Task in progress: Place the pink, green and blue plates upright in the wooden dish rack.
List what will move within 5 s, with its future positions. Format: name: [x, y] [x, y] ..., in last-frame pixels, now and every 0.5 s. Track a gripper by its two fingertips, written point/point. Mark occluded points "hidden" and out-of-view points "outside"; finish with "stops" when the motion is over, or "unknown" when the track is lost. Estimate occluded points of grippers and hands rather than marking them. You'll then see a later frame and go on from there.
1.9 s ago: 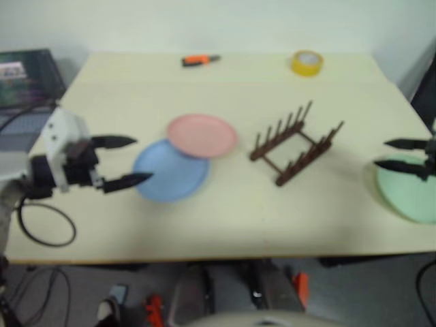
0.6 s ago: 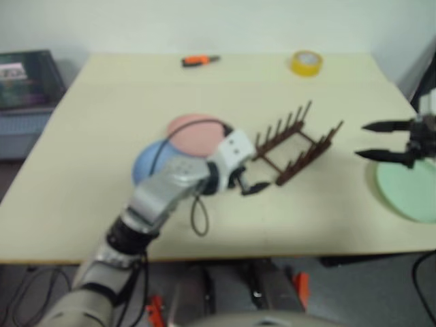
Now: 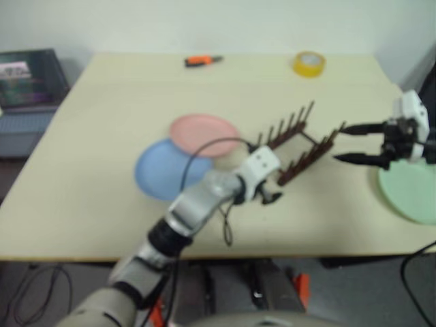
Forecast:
wooden dish rack: [294, 146] [294, 146] [308, 146] [311, 146] [311, 153] [312, 156] [313, 159] stops
left gripper: [270, 164]/[283, 193] [276, 166]/[290, 193] [286, 170]/[294, 183] [287, 171]/[292, 178] [281, 173]/[284, 181] [279, 174]/[281, 182] [278, 171]/[281, 190] [277, 168]/[279, 196] [282, 168]/[286, 197] [288, 167]/[292, 199] [291, 170]/[294, 195]
right gripper: [338, 131]/[332, 157] [349, 134]/[342, 161] [361, 139]/[351, 166] [365, 142]/[354, 169] [373, 152]/[362, 178] [378, 155]/[365, 181] [377, 156]/[364, 182] [375, 157]/[362, 182] [381, 176]/[365, 191] [387, 196]/[367, 199] [375, 195]/[359, 198]

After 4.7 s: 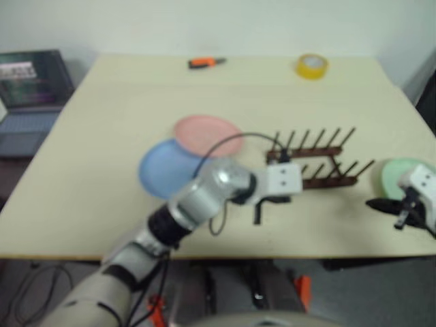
wooden dish rack: [314, 162] [314, 160] [314, 158] [313, 155] [311, 149] [308, 142] stops
left gripper: [289, 169]/[292, 200] [293, 171]/[295, 192] [296, 172]/[297, 184] [297, 171]/[297, 178] [295, 164]/[296, 171] [292, 158]/[294, 165] [246, 138]/[252, 147] [200, 118]/[210, 128] [164, 103]/[177, 114] [168, 109]/[181, 118] [181, 128]/[185, 126]
right gripper: [385, 201]/[365, 203] [369, 191]/[355, 195] [352, 182]/[344, 186] [339, 174]/[335, 179] [331, 167]/[328, 172] [324, 160]/[320, 165] [310, 156]/[305, 167] [297, 151]/[291, 170] [285, 150]/[278, 173] [282, 159]/[275, 181] [283, 160]/[277, 183]

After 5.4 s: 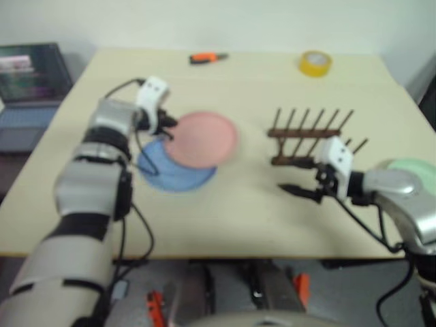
pink plate: [201, 140] [200, 138] [201, 130] [204, 112] [212, 96] [212, 100] [213, 104] [214, 104] [215, 104] [213, 105] [214, 109]
left gripper: [176, 125]/[178, 123] [173, 123]/[176, 120] [176, 106]/[179, 103] [179, 81]/[183, 78] [187, 63]/[190, 60] [187, 66]/[191, 63] [188, 68]/[192, 66] [190, 68]/[193, 66] [191, 69]/[194, 67] [190, 69]/[193, 68] [181, 61]/[193, 69]
right gripper: [284, 161]/[277, 185] [284, 161]/[277, 185] [275, 154]/[266, 178] [237, 136]/[230, 164] [214, 136]/[210, 161] [213, 141]/[213, 156] [212, 145]/[215, 151] [213, 144]/[214, 149] [212, 138]/[213, 150] [212, 142]/[213, 148] [212, 143]/[213, 148]

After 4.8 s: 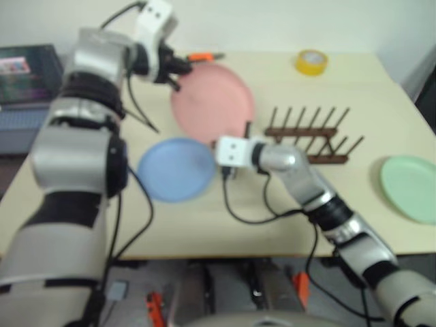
pink plate: [213, 106] [217, 113] [237, 64] [326, 48] [377, 48] [378, 68] [380, 82] [372, 91] [364, 99] [359, 103] [358, 103]
left gripper: [188, 67]/[193, 69] [172, 52]/[193, 69] [109, 0]/[141, 27] [134, 32]/[158, 62] [151, 53]/[170, 84] [152, 57]/[172, 87] [152, 61]/[171, 90] [150, 62]/[170, 90] [150, 64]/[170, 92] stops
right gripper: [211, 143]/[213, 148] [213, 144]/[214, 148] [236, 92]/[228, 97] [348, 41]/[342, 44] [410, 24]/[405, 26] [405, 52]/[401, 54] [406, 67]/[402, 69] [395, 77]/[391, 78] [383, 87]/[378, 88] [376, 92]/[372, 93] [375, 93]/[370, 95]

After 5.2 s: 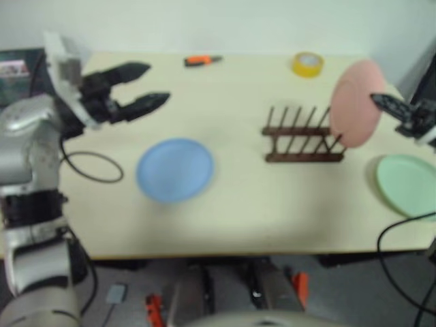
pink plate: [358, 104] [355, 108] [353, 113] [352, 117] [352, 117] [352, 118] [353, 118] stops
green plate: [417, 189] [417, 189] [417, 189] [417, 189] [417, 189] [417, 189] [417, 189] [417, 189] [413, 186] [415, 167] [426, 130]
left gripper: [151, 66]/[170, 95] [150, 67]/[169, 95] [149, 66]/[168, 95] [148, 66]/[168, 95] [177, 85]/[193, 116] [207, 105]/[219, 136] [228, 127]/[237, 159] [226, 132]/[236, 162] [224, 133]/[234, 163] [224, 131]/[233, 162] [224, 129]/[233, 160]
right gripper: [374, 94]/[370, 95] [371, 97]/[367, 98] [368, 101]/[364, 103] [369, 106]/[359, 107] [389, 120]/[375, 125] [408, 135]/[391, 142] [405, 168]/[387, 178] [396, 189]/[376, 201] [393, 194]/[384, 199] [398, 172]/[394, 175] [417, 129]/[413, 131]

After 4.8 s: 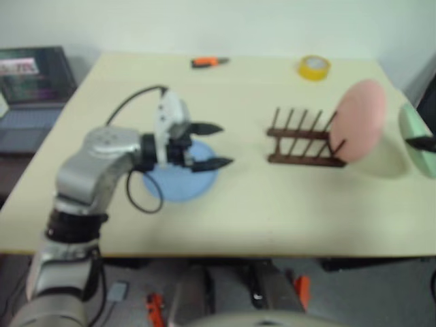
green plate: [420, 141] [435, 114] [424, 24] [365, 45] [332, 72] [330, 84] [334, 88] [334, 94] [331, 102] [328, 113] [325, 118]
left gripper: [224, 129]/[234, 160] [223, 128]/[233, 159] [214, 114]/[227, 144] [211, 115]/[225, 145] [211, 116]/[225, 146] stops
right gripper: [409, 139]/[405, 141] [430, 114]/[426, 116] outside [360, 46]/[356, 47] [349, 63]/[345, 64] [347, 73]/[343, 74] [351, 77]/[347, 78] [349, 83]/[345, 84] [348, 90]/[343, 91] [350, 95]/[343, 96] [363, 91]/[349, 91]

